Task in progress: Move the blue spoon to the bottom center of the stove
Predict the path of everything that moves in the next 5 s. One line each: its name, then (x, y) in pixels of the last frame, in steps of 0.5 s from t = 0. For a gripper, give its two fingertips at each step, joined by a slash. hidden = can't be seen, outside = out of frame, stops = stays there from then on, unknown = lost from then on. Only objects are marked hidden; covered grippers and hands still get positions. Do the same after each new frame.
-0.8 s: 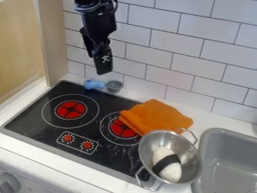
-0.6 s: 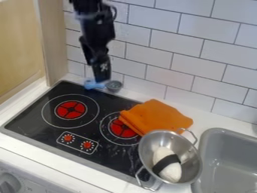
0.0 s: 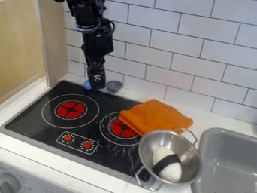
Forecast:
blue-handled spoon: (103, 85) (103, 85) (103, 85) (103, 85) (103, 85) (103, 86) (104, 82) (101, 78) (89, 88) (83, 108) (84, 122)
black robot gripper: (98, 88)/(97, 79) (100, 85)/(98, 77) (99, 88)/(97, 79) (98, 90)/(96, 81) (96, 92)/(94, 83) (95, 92)/(94, 85) (95, 88)/(94, 82) (88, 84)/(90, 80) (71, 96)/(77, 93) (63, 116)/(71, 114) (65, 131)/(73, 128)

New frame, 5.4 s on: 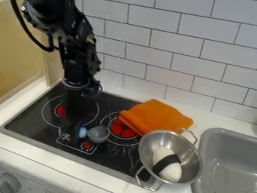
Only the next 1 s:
black robot gripper: (67, 143)/(75, 140) (72, 141)/(79, 138) (76, 139)/(82, 136)

